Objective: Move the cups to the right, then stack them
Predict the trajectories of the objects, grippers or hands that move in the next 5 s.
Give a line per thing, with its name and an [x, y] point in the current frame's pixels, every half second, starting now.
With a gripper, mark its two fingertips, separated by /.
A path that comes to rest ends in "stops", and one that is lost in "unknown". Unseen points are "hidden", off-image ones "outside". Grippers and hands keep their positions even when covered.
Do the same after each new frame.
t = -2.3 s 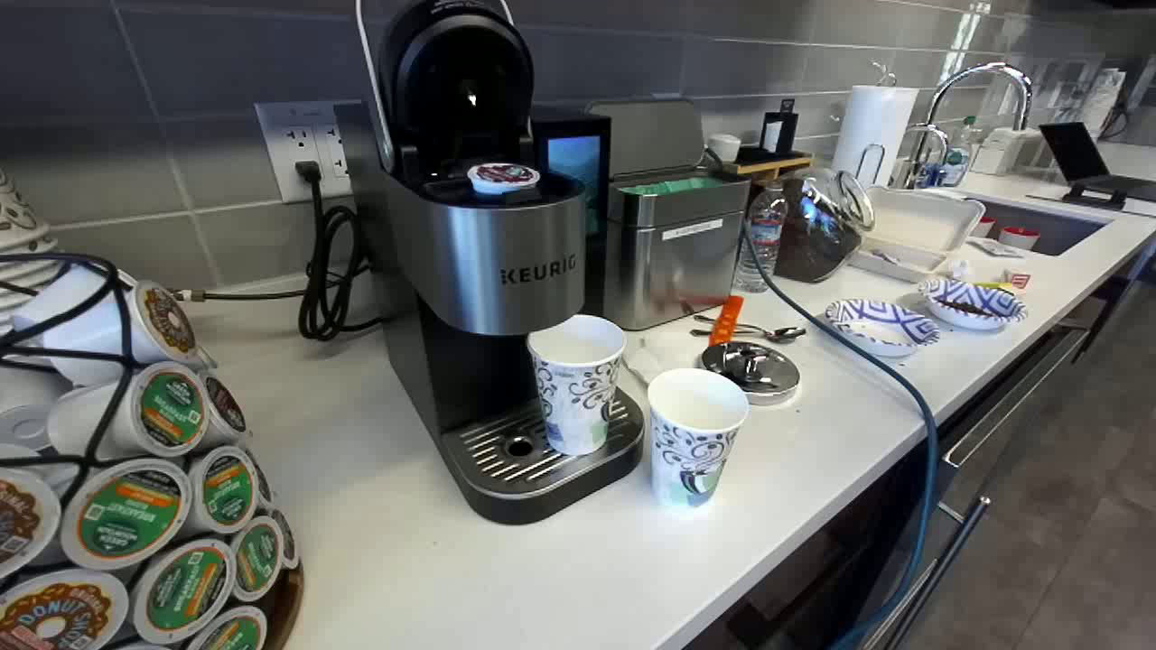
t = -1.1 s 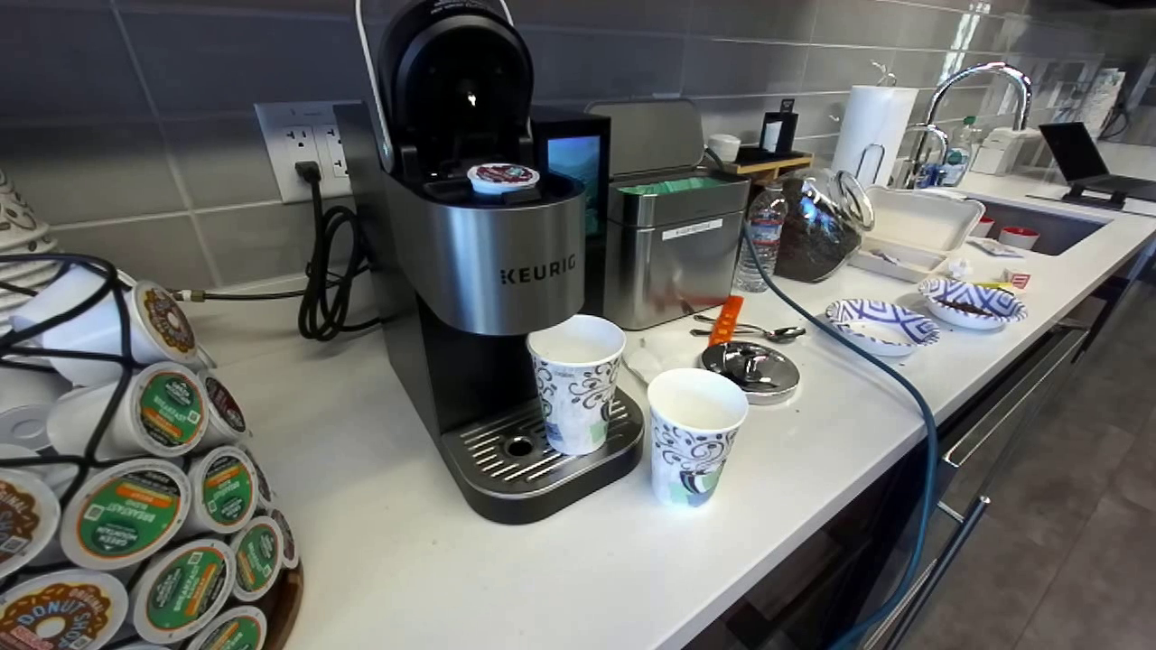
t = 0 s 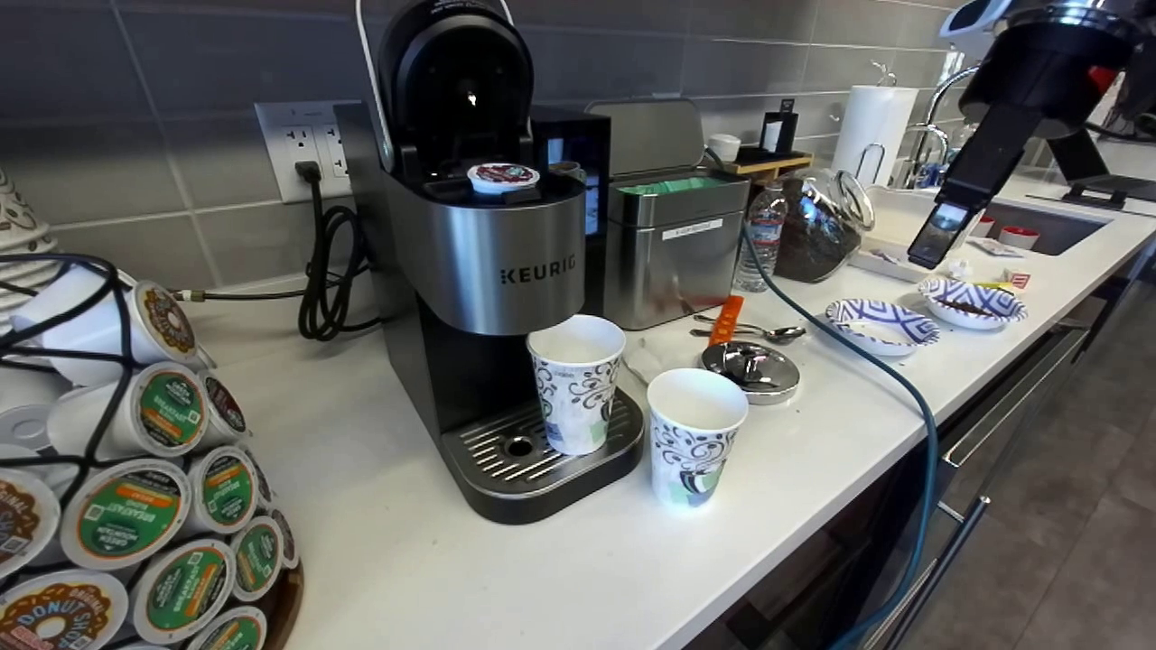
patterned paper cup: [576, 383] [576, 383] [576, 383] [576, 383] [576, 383] [576, 383] [576, 383] [578, 382] [575, 365] [643, 316] [766, 279]
gripper: [920, 265]/[922, 262] [839, 282]/[794, 283] [684, 269]/[615, 250] [673, 281]/[601, 251] [703, 292]/[633, 271] [691, 326]/[621, 312] [671, 323]/[606, 317] [648, 328]/[603, 327] [617, 336]/[608, 336] [656, 277]/[653, 277] [824, 227]/[820, 227]

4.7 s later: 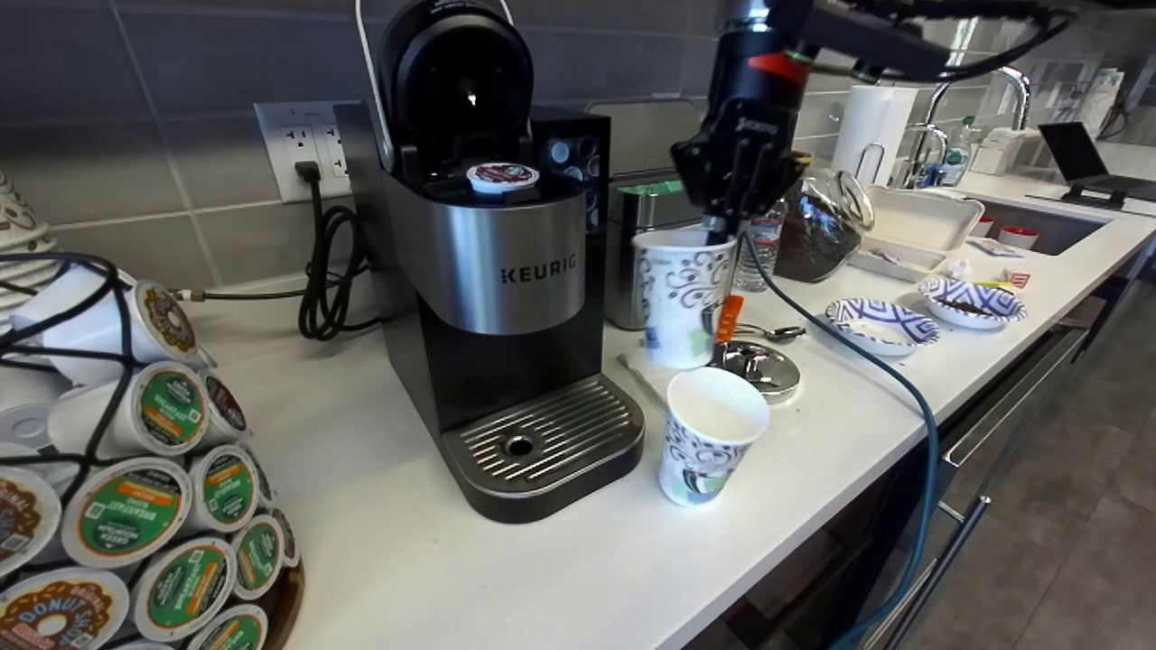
patterned paper cup: [683, 294] [808, 271] [839, 269] [857, 249] [845, 241] [814, 255] [800, 269] [800, 279] stops
gripper: [722, 257]/[719, 257] [856, 234]/[852, 234] [901, 256]/[897, 255] [901, 228]/[898, 227] [881, 228]/[878, 227] [838, 240]/[835, 239] [829, 259]/[826, 258] [839, 268]/[818, 260] [860, 224]/[808, 201] [853, 231]/[776, 213] [838, 264]/[757, 254]

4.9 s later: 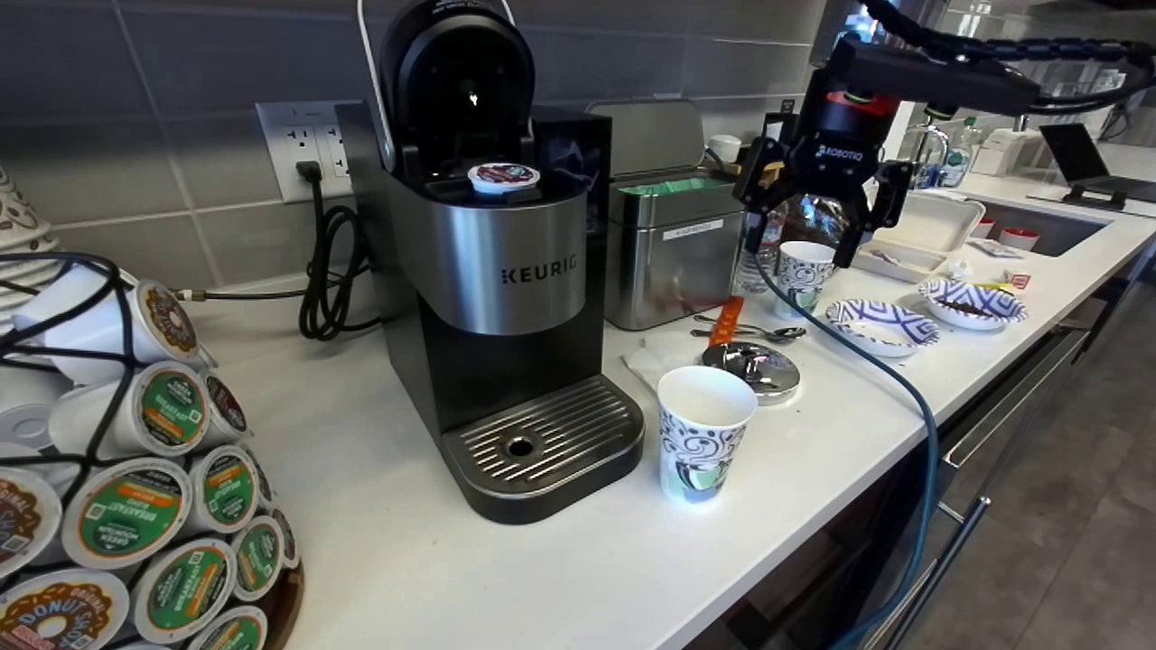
patterned paper cup: [703, 432] [703, 432] [703, 432] [703, 432] [703, 432] [701, 420] [697, 400] [745, 337] [816, 271] [864, 224] [858, 205]
gripper: [837, 264]/[755, 252] [843, 259]/[765, 252] [819, 309]/[745, 319] [786, 350]/[720, 371] [766, 373]/[704, 393] [751, 389]/[722, 399] [721, 393]/[719, 394] [772, 313]/[769, 313] [872, 241]/[869, 241] [902, 215]/[900, 214] [906, 181]/[904, 181]

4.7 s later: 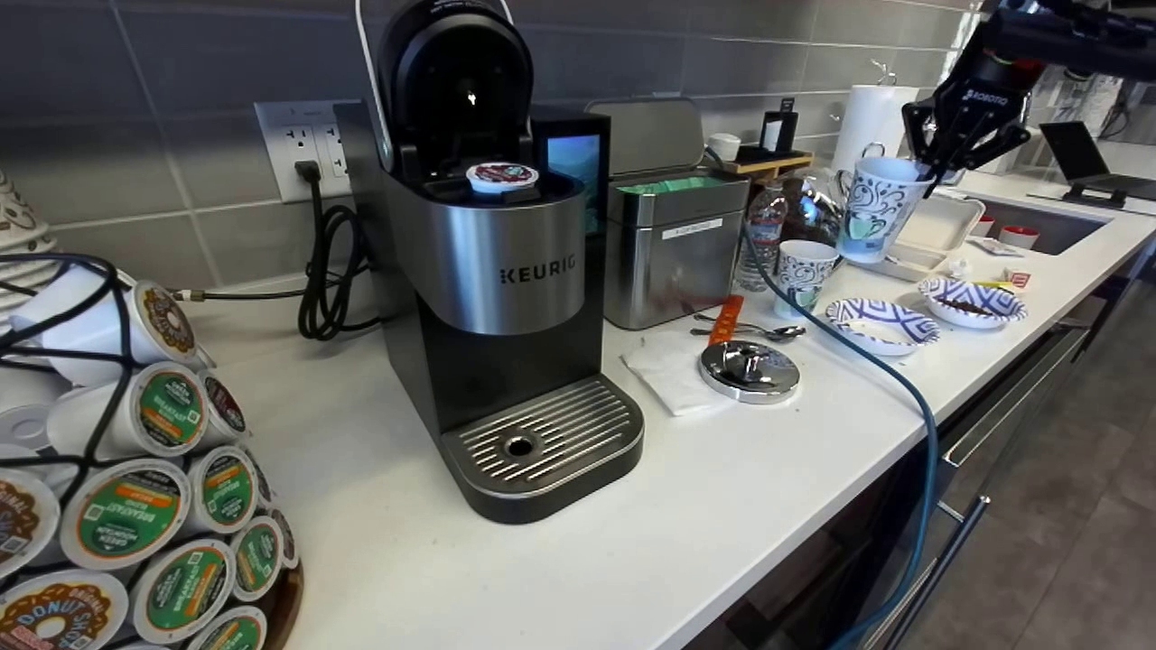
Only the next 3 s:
patterned paper cup: [880, 208] [847, 204] [824, 207] [817, 218] [810, 230] [810, 247] [814, 267]
gripper: [921, 196]/[919, 196] [885, 183]/[883, 183] [858, 199]/[855, 198] [850, 205]/[848, 204] [846, 222]/[844, 221] [839, 243]/[837, 243] [855, 255]/[835, 248]

